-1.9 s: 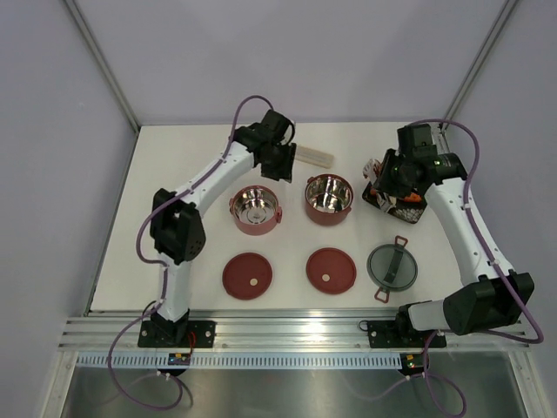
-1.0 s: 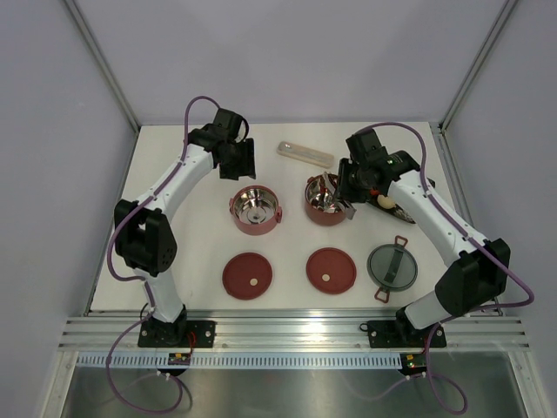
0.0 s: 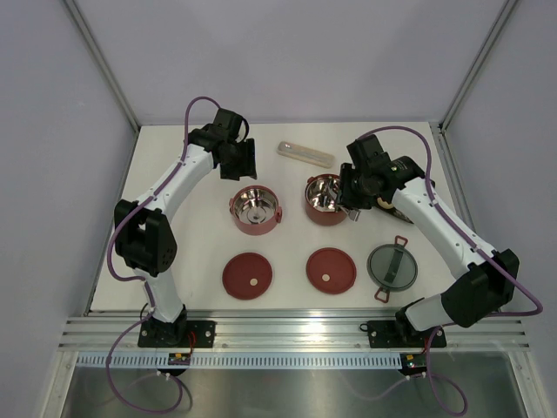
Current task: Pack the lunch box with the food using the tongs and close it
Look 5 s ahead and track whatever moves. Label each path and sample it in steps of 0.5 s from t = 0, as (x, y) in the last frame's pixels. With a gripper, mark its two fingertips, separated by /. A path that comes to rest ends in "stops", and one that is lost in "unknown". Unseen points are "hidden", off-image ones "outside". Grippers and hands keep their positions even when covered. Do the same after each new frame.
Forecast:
metal tongs: (343, 199) (379, 196) (415, 193) (415, 203) (413, 201) (413, 201) (412, 203) (409, 206) (410, 207) (412, 208) (415, 206)
robot's right gripper: (337, 204)/(349, 206) (355, 184)/(366, 186) (409, 198)/(420, 204) (410, 206)/(420, 215) (408, 196)/(417, 207) (408, 198)/(417, 209) (407, 203)/(418, 215) (404, 204)/(414, 216) (407, 207)/(413, 214) (409, 209)/(415, 215) (412, 210)/(418, 215)

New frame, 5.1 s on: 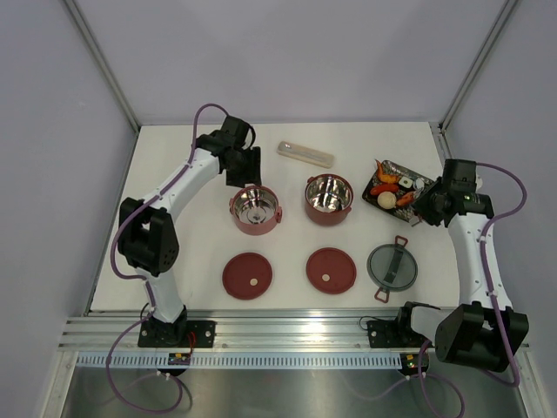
metal tongs: (415, 206) (420, 192) (406, 184) (388, 179) (359, 182) (349, 189) (360, 190) (388, 190) (405, 190) (401, 192) (396, 194)
orange fried chicken piece: (406, 199) (408, 182) (389, 174) (366, 168) (336, 175) (329, 190) (332, 200) stops
robot's left gripper: (246, 186)/(261, 185) (266, 186)/(280, 186) (287, 192)/(300, 192) (290, 196)/(303, 196) (290, 193)/(303, 192) (272, 174)/(285, 172) (271, 176)/(284, 174) (264, 175)/(278, 174) stops
robot's right gripper: (413, 207)/(419, 213) (418, 193)/(424, 199) (411, 185)/(417, 191) (383, 181)/(389, 186) (355, 189)/(361, 192) (344, 195)/(355, 200) (354, 191)/(364, 195) (391, 185)/(400, 190) (398, 197)/(407, 201) (388, 194)/(396, 198) (386, 198)/(393, 202)

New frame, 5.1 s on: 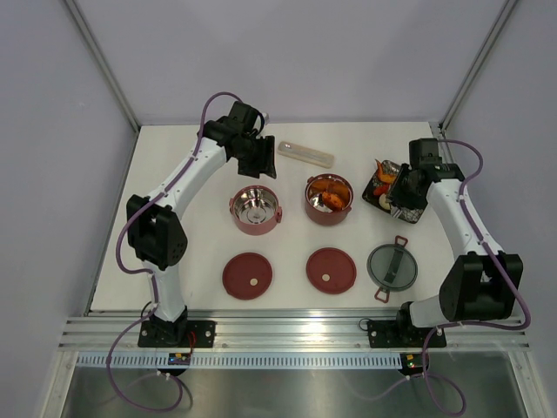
round cream bun: (387, 201) hidden hidden hidden hidden (409, 205) (409, 205) (410, 205) (410, 205) hidden hidden
robot's right gripper: (389, 201)/(397, 205) (399, 206)/(407, 210) (389, 198)/(395, 201) (391, 212)/(397, 215) (394, 209)/(402, 213) (382, 190)/(389, 194) (384, 195)/(390, 199) (386, 197)/(393, 201) (383, 202)/(389, 206) (394, 195)/(403, 200) (392, 205)/(404, 214)

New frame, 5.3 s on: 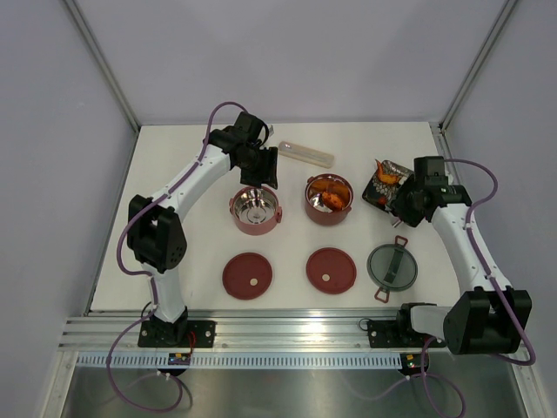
metal tongs: (395, 205) (391, 205) (388, 206) (393, 201) (398, 197) (374, 185) (354, 189) (343, 196) (360, 195) (392, 194) (414, 196)
red sausage: (388, 199) hidden hidden (387, 199) (390, 193) (362, 176) (338, 182) (321, 197) (316, 201) stops
pink steel-lined lunch box bowl: (256, 210) (256, 210) (256, 210) (256, 210) (256, 210) (256, 210) (256, 210) (256, 210) (259, 209) (266, 207) (270, 206)
robot's left gripper: (262, 186)/(276, 186) (261, 186)/(276, 187) (261, 188)/(276, 188) (262, 188)/(276, 188) (270, 196)/(283, 196) (275, 192)/(288, 192) (253, 174)/(267, 172) (242, 180)/(258, 177) (207, 206)/(217, 202) (223, 220)/(228, 218) (240, 206)/(244, 205)
robot's right gripper: (389, 208)/(400, 218) (385, 206)/(396, 215) (384, 207)/(393, 214) (388, 206)/(395, 211) (393, 202)/(400, 208) (385, 179)/(393, 183) (345, 195)/(353, 197) (336, 199)/(350, 202) (347, 194)/(351, 195) (384, 179)/(389, 181) (415, 201)/(426, 208)

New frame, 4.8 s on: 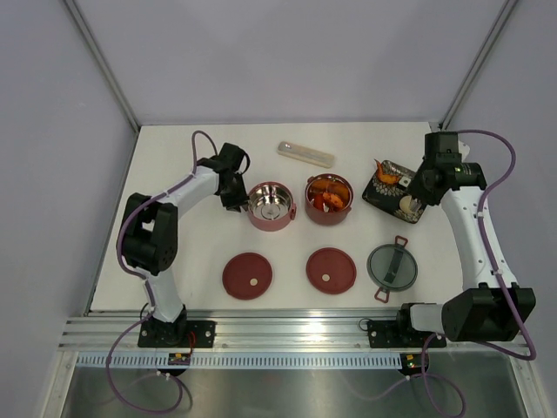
metal tongs: (414, 193) (413, 201) (411, 203) (409, 205) (410, 204) (403, 190) (364, 178) (304, 188) (287, 207) (286, 211) (299, 194)
round cream bun: (409, 205) (409, 205) (409, 204) (408, 202) (406, 197) (394, 178) (348, 159) (281, 173) (266, 199) (267, 212) (268, 213)
robot's left gripper: (241, 210)/(245, 208) (233, 203)/(238, 202) (227, 197)/(232, 196) (226, 198)/(231, 196) (225, 197)/(231, 196) (226, 196)/(231, 195) (222, 200)/(228, 198) (218, 200)/(224, 198) stops
robot's right gripper: (413, 193)/(421, 197) (413, 205)/(426, 213) (407, 205)/(422, 213) (403, 209)/(416, 215) (410, 209)/(410, 209) (412, 197)/(412, 197) (368, 176)/(368, 176) (305, 195)/(306, 195) (288, 214)/(288, 214) (281, 218)/(295, 216) (287, 200)/(299, 198)

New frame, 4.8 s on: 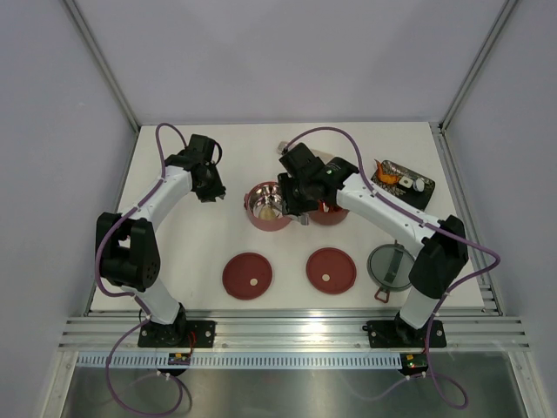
metal tongs: (286, 208) (327, 166) (393, 176) (408, 181) (423, 185) (422, 189) (420, 192) (418, 197) (417, 195) (412, 198) (406, 201)
robot's right gripper: (285, 212)/(297, 210) (318, 173)/(329, 173) (396, 180)/(407, 184) (422, 190)/(435, 197) (420, 183)/(433, 192) (418, 188)/(430, 196) (415, 193)/(426, 201) (411, 198)/(423, 207) (413, 200)/(421, 206) (412, 200)/(419, 206) (391, 211)/(399, 216)

